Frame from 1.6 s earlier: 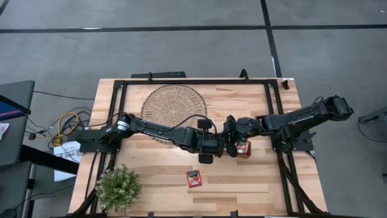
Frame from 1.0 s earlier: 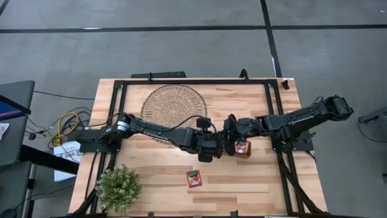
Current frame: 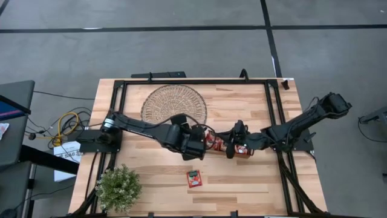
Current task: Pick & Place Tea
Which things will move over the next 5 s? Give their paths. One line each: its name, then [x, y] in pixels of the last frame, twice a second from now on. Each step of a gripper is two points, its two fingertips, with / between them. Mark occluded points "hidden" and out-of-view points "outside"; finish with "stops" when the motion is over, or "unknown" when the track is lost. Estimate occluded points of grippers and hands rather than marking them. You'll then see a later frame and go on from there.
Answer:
robot's left gripper: [188, 130]/[190, 135] [189, 133]/[191, 139] [189, 135]/[191, 141] [189, 136]/[191, 142] [189, 143]/[191, 149] [191, 166]/[191, 172] [192, 171]/[193, 177] [193, 173]/[194, 178] [193, 174]/[193, 176] [202, 163]/[202, 163] [213, 152]/[213, 152]
robot's right gripper: [216, 134]/[216, 134] [213, 138]/[213, 138] [213, 139]/[213, 139] [213, 141]/[213, 140] [211, 141]/[213, 136] [231, 146]/[231, 142] [235, 158]/[234, 156] [235, 158]/[234, 156] [235, 158]/[234, 156] [233, 160]/[233, 157] [225, 165]/[223, 159]

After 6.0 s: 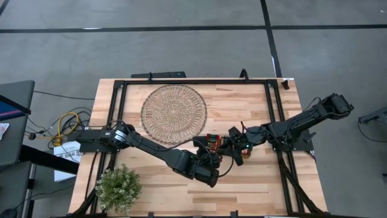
red tea packet: [217, 153] [217, 153] [217, 152] [215, 148] [213, 144] stops
robot's left gripper: [213, 153]/[213, 153] [214, 153]/[214, 153] [211, 152]/[211, 153] [192, 148]/[193, 153] [189, 148]/[191, 153] [191, 146]/[194, 151] [194, 148]/[197, 154] [194, 148]/[197, 154] [194, 149]/[197, 155] [194, 150]/[197, 155] [189, 141]/[192, 147]
robot's right gripper: [216, 153]/[216, 150] [216, 153]/[216, 152] [216, 150]/[216, 150] [217, 144]/[217, 144] [215, 140]/[215, 140] [213, 141]/[213, 141] [213, 139]/[213, 139] [212, 138]/[212, 138] [210, 139]/[211, 138] [210, 139]/[212, 136] [231, 131]/[231, 131]

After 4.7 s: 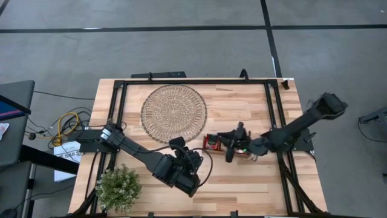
robot's left gripper: [193, 151]/[195, 157] [185, 129]/[188, 135] [167, 121]/[170, 126] [158, 120]/[160, 123] [157, 121]/[158, 125] [146, 115]/[147, 119] [145, 118]/[146, 121] [148, 121]/[149, 124] stops
robot's right gripper: [214, 137]/[215, 134] [240, 132]/[240, 132] [250, 134]/[250, 134] [250, 132]/[250, 132] [253, 138]/[253, 138] [255, 142]/[255, 142] [250, 141]/[250, 141] stops

